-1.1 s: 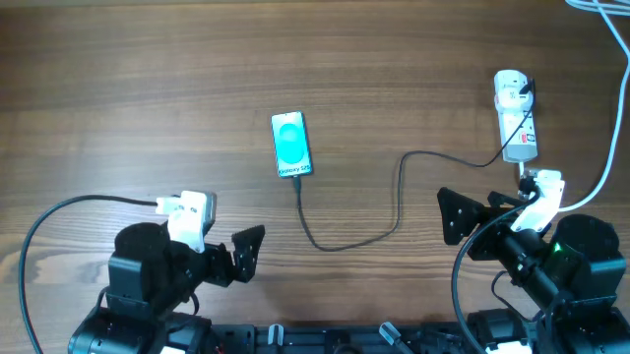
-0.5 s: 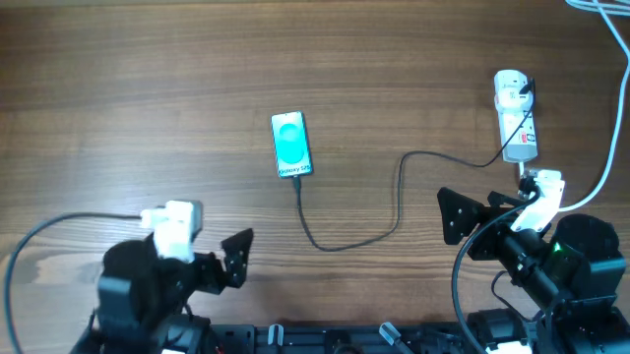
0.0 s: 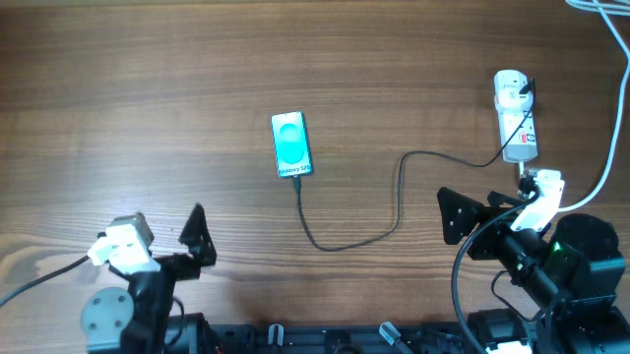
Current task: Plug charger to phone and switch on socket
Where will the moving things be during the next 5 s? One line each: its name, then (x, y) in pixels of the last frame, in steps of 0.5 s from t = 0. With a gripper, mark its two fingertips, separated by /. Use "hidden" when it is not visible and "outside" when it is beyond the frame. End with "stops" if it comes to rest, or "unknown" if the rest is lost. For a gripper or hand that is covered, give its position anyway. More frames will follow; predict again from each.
robot's left gripper: (143, 212)/(198, 203) (153, 179)/(204, 178) (162, 189)/(207, 183) stops
robot's right gripper: (441, 191)/(488, 194) (441, 191)/(488, 194) (441, 191)/(488, 194) (441, 191)/(488, 194) (441, 191)/(488, 194) (445, 189)/(492, 194) (456, 172)/(500, 183) (463, 173)/(500, 177) (447, 181)/(496, 180) stops

